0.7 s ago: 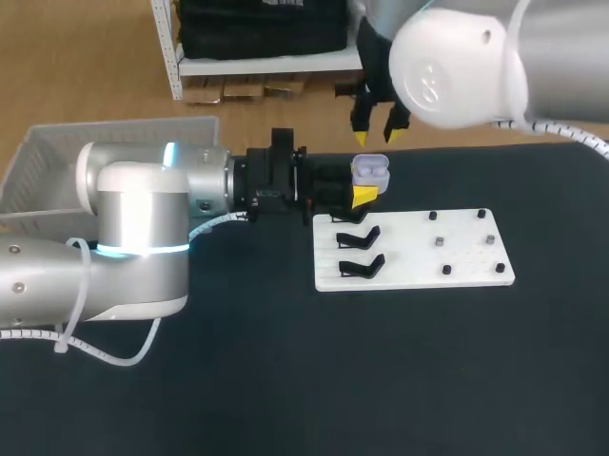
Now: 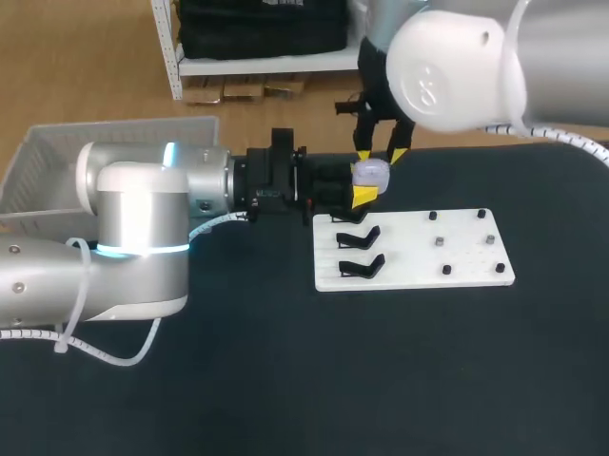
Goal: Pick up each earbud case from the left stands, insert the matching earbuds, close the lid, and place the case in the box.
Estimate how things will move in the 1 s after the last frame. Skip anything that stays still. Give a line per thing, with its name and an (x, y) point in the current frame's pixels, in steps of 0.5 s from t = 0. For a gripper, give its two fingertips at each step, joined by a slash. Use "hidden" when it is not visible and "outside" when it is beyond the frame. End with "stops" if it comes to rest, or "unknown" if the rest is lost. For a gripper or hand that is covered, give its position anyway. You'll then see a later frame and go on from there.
lavender earbud case: (370, 177) (359, 167) (301, 142)
robot's left gripper: (374, 179)/(376, 190) (373, 177)/(375, 189) (312, 141)/(314, 153)
robot's right gripper: (369, 162)/(390, 161) (375, 146)/(406, 149) (391, 146)/(449, 160)

